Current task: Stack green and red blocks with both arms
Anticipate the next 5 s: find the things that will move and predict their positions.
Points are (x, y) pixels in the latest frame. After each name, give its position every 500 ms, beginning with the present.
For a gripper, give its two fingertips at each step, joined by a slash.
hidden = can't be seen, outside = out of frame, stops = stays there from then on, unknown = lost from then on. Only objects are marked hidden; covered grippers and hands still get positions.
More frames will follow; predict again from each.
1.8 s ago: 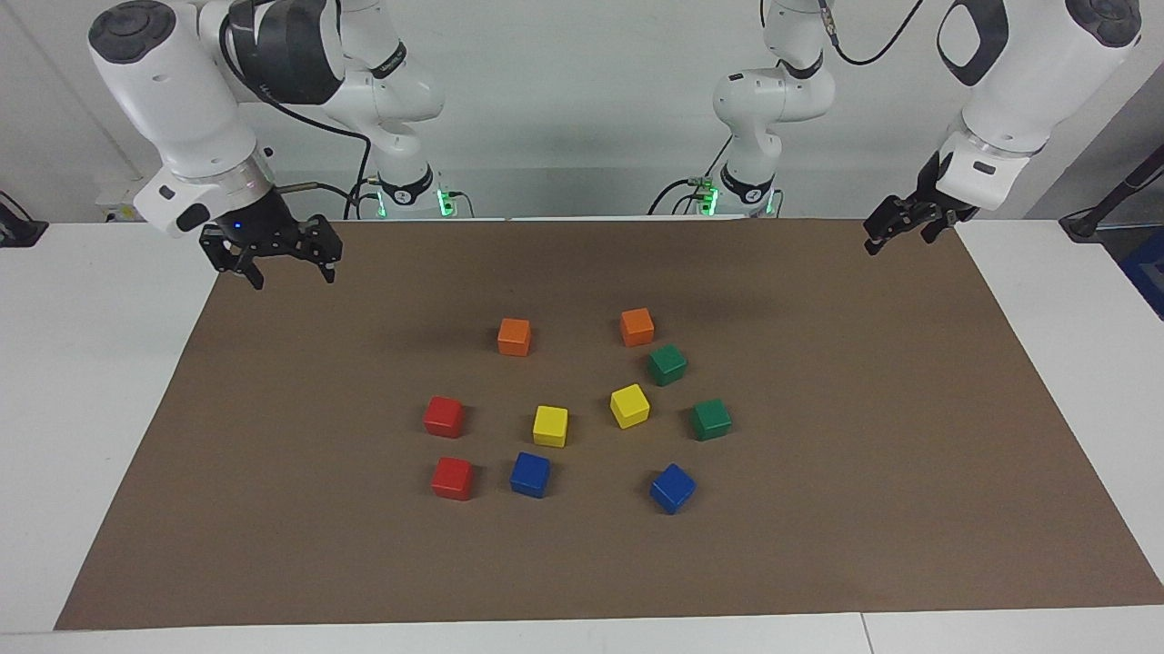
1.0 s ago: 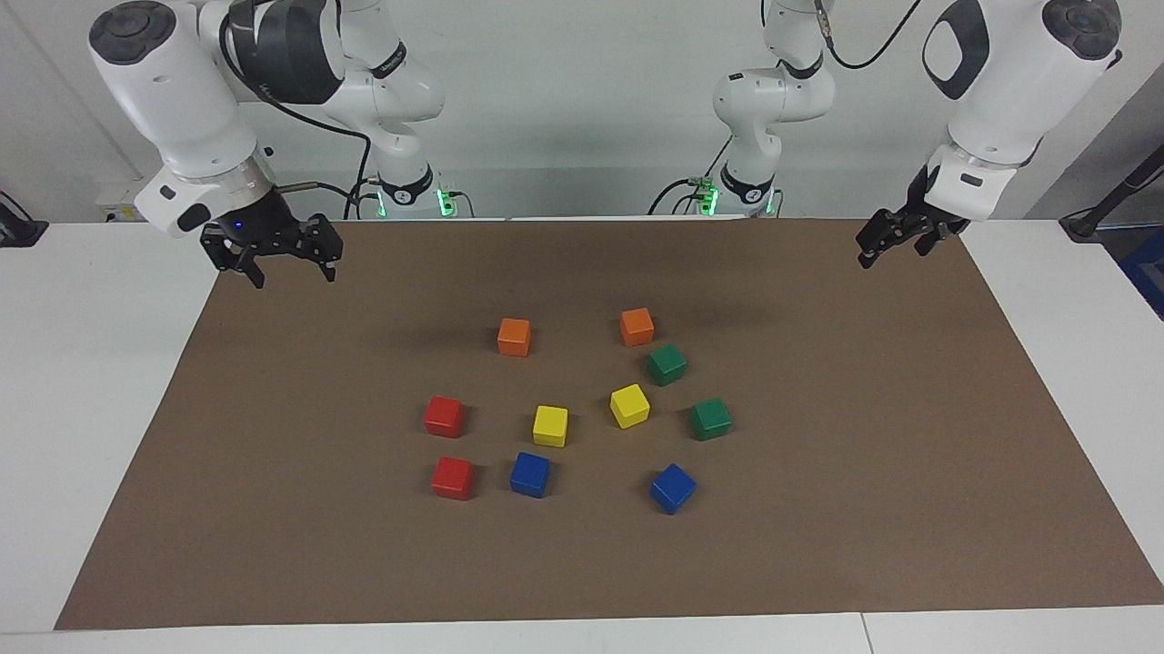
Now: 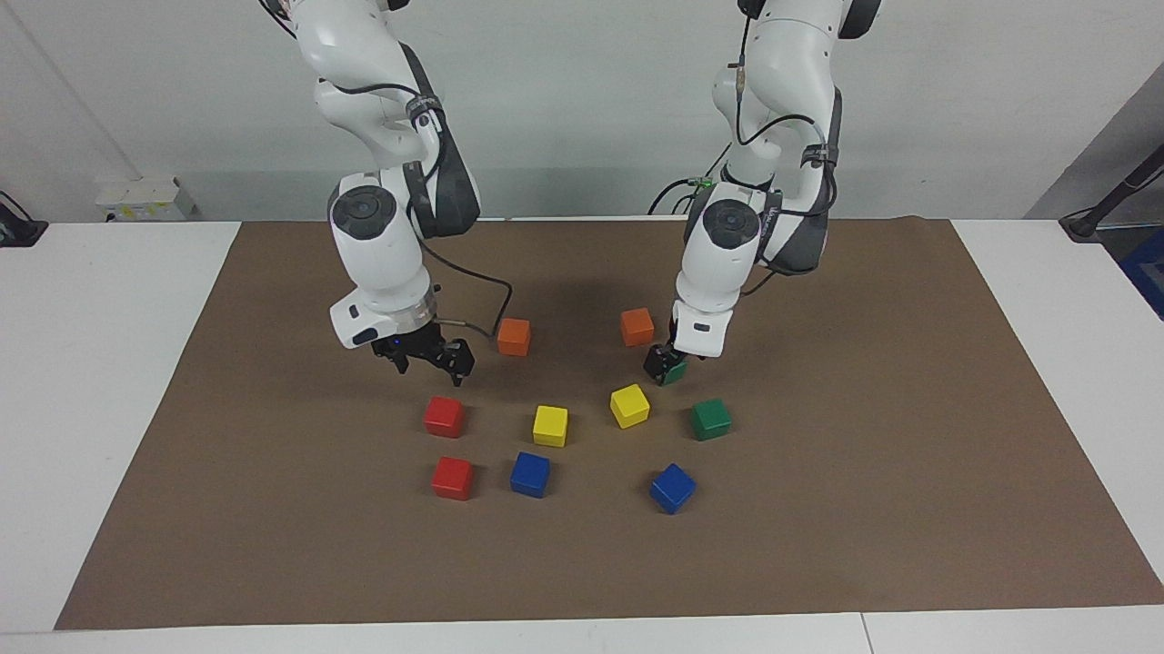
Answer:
red block: (444, 416) (444, 416) (443, 417) (440, 419) (388, 414) (323, 407) (310, 404) stops
green block: (666, 365) (667, 365) (681, 362) (728, 354) (825, 369) (874, 395) stops
green block: (711, 420) (711, 420) (711, 420) (711, 420) (711, 420) (711, 420) (711, 420) (711, 420) (711, 420) (711, 420) (777, 394)
robot's left gripper: (663, 381)/(701, 358) (654, 388)/(692, 366) (655, 385)/(683, 369) (767, 362)/(794, 353) (872, 392)/(900, 388) (863, 407)/(890, 404) (855, 409)/(900, 401) (754, 429)/(798, 407) (705, 438)/(743, 412) (699, 439)/(733, 418) (758, 413)/(782, 397)
robot's right gripper: (406, 368)/(455, 380) (412, 389)/(458, 404) (418, 404)/(463, 418) (430, 414)/(456, 422) (390, 415)/(418, 420) (301, 404)/(331, 404) (298, 402)/(328, 402) (288, 401)/(341, 402) (362, 414)/(418, 421) (421, 468)/(475, 478) (433, 484)/(474, 491)

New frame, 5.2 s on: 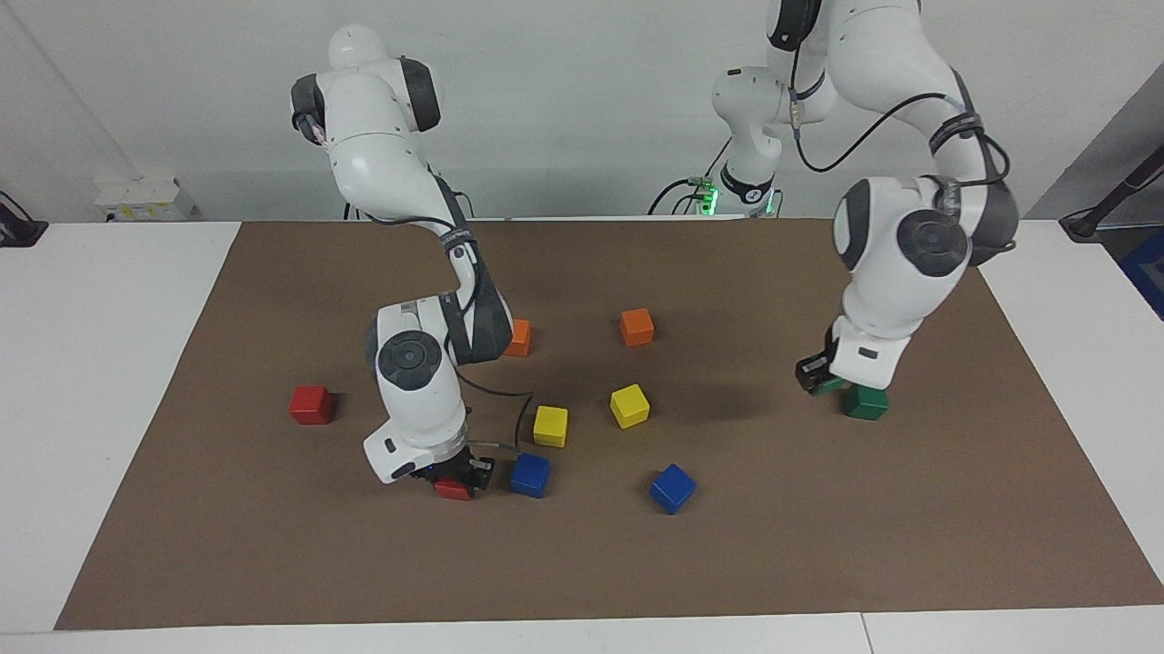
red block: (453, 480) (432, 474) (305, 399) (293, 389) (293, 391) (295, 391) stops
green block: (824, 376) (908, 367) (898, 380) (884, 383) stops
robot's left gripper: (816, 388)/(844, 376) (893, 380)/(924, 379) (882, 388)/(913, 390) (870, 392)/(900, 394) (868, 394)/(899, 396) (867, 384)/(921, 386) (893, 306)/(949, 302) (854, 270)/(909, 263) (854, 269)/(908, 262) (857, 262)/(912, 256) (859, 250)/(914, 242)
robot's right gripper: (439, 486)/(469, 491) (398, 473)/(430, 477) (293, 401)/(325, 401) (280, 398)/(311, 398) (284, 400)/(315, 399) (291, 400)/(322, 399) (277, 396)/(329, 396) (253, 344)/(315, 341) (253, 266)/(318, 261) (262, 256)/(325, 250) (258, 255)/(322, 252)

